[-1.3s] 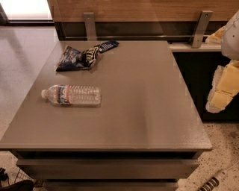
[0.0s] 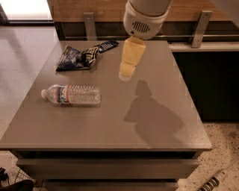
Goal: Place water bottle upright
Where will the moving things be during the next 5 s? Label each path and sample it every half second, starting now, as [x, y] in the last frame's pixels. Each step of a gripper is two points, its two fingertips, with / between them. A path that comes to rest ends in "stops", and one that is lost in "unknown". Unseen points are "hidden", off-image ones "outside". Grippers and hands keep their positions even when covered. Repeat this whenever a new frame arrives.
clear plastic water bottle: [72, 95] [72, 95] [72, 95] [72, 95] [72, 95] [72, 95] [72, 95] [72, 95] [73, 93] [73, 92] [75, 86]
robot gripper with yellow fingers: [124, 79]/[126, 64] [103, 86]/[106, 68] [82, 93]/[86, 73] [77, 97]/[81, 76] [72, 101]/[76, 79] [64, 107]/[70, 84] [62, 113]/[69, 89] [68, 112]/[74, 88] [70, 107]/[75, 90] [71, 104]/[74, 91] [73, 98]/[76, 86]

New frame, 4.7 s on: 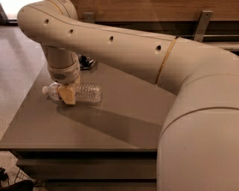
clear plastic water bottle: [73, 92] [76, 83] [78, 73] [79, 65] [77, 65] [76, 64] [69, 66] [62, 69] [59, 74] stops
robot gripper with yellow fingers: [71, 104]/[74, 91] [73, 95]/[77, 83] [75, 84]/[78, 73] [74, 76]/[78, 65] [70, 74]/[75, 62] [66, 73]/[71, 59] [59, 74]/[65, 60] [51, 77]/[58, 63] [47, 80]/[55, 67] [46, 81]/[55, 67] [45, 81]/[55, 66]

